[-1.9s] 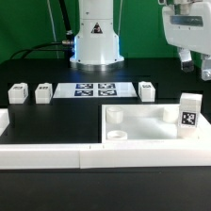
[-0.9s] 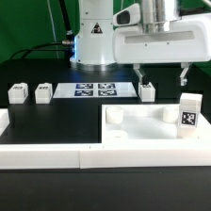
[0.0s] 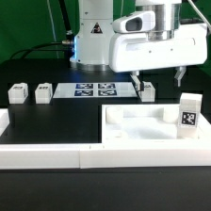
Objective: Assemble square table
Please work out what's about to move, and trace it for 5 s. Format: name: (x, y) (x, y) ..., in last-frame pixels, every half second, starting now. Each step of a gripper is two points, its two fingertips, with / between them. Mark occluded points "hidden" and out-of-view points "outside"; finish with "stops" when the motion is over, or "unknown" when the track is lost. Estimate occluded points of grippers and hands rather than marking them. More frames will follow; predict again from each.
white table leg: (147, 92) (147, 92) (147, 92) (147, 92) (147, 92) (147, 92) (145, 84) (142, 68) (136, 60) (126, 55) (115, 61)
gripper: (143, 90)/(172, 87) (144, 88)/(172, 86) (140, 89)/(167, 86) (134, 90)/(161, 89) (133, 93)/(159, 92) (139, 93)/(151, 92) (138, 90)/(150, 89) (132, 59)/(145, 57) (126, 58)/(141, 56) (116, 52)/(133, 49) (104, 55)/(123, 53)

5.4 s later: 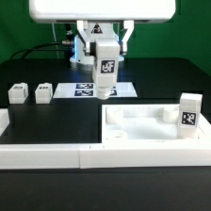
white table leg: (106, 68) (105, 83) (114, 89) (121, 96) (120, 107) (115, 112) stops
gripper: (90, 55)/(111, 55) (95, 70)/(115, 70) (110, 81)/(130, 80) (110, 85)/(129, 85) (109, 98)/(128, 98) (105, 102)/(131, 102) (97, 102)/(138, 101) (95, 102)/(136, 101) (92, 100)/(133, 95) (94, 112)/(136, 107) (102, 112)/(126, 110)

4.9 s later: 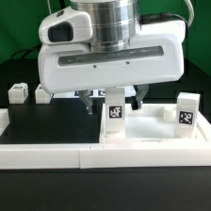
white table leg: (115, 112) (116, 113) (118, 113) (119, 114) (120, 115) stops
white square tabletop: (151, 125) (150, 125) (146, 124) (151, 125) (154, 126) stops
white table leg: (187, 116) (187, 115) (187, 112) (191, 115) (193, 116) stops
gripper: (97, 113)/(132, 109) (106, 112)/(124, 112) (109, 112)/(124, 117) (112, 112)/(118, 120) (106, 108)/(125, 121) (103, 109)/(136, 118) (106, 110)/(138, 112) (113, 110)/(130, 112) (116, 110)/(122, 116) (119, 108)/(122, 119) (111, 109)/(138, 116)

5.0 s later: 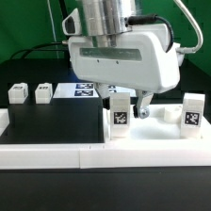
gripper: (111, 109)/(138, 116) (106, 113)/(149, 110) (113, 112)/(132, 112) (113, 113)/(123, 117) (115, 112)/(120, 118) (105, 112)/(132, 117) (101, 113)/(144, 109) (107, 114)/(132, 111) (111, 112)/(125, 116) (114, 110)/(117, 117) (107, 110)/(134, 119)

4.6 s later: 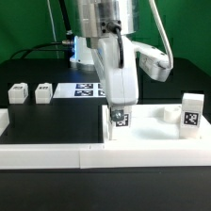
white table leg: (120, 117) (120, 117) (120, 117) (119, 117) (118, 118) (118, 117) (118, 117) (118, 116) (116, 116) stops
gripper: (113, 109)/(118, 119) (106, 110)/(136, 118) (99, 114)/(141, 115) (105, 116)/(131, 115) (111, 115)/(128, 117) (116, 113)/(125, 121) (124, 113)/(121, 121) (123, 113)/(117, 121) (128, 110)/(113, 125) (141, 81)/(130, 94) (141, 79)/(132, 92)

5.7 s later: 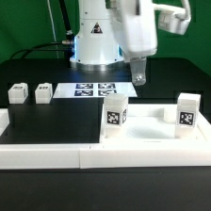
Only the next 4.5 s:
white table leg: (116, 116) (116, 116) (116, 116) (116, 116) (116, 116) (116, 116) (116, 116) (115, 116) (111, 115) (107, 113)
white square tabletop: (151, 125) (151, 125) (151, 125) (151, 125) (151, 125) (151, 125) (151, 125) (149, 125) (145, 124) (140, 123)
white table leg: (188, 116) (188, 116) (188, 116) (188, 116) (188, 116) (188, 116) (188, 116) (187, 116) (182, 114) (176, 112)
gripper: (134, 75)/(138, 84) (114, 76)/(141, 80) (103, 84)/(143, 83) (100, 87)/(140, 87) (84, 121)/(122, 123) (86, 126)/(121, 126) (90, 127)/(113, 127) (100, 127)/(103, 127) (100, 127)/(103, 127) (88, 124)/(92, 124)

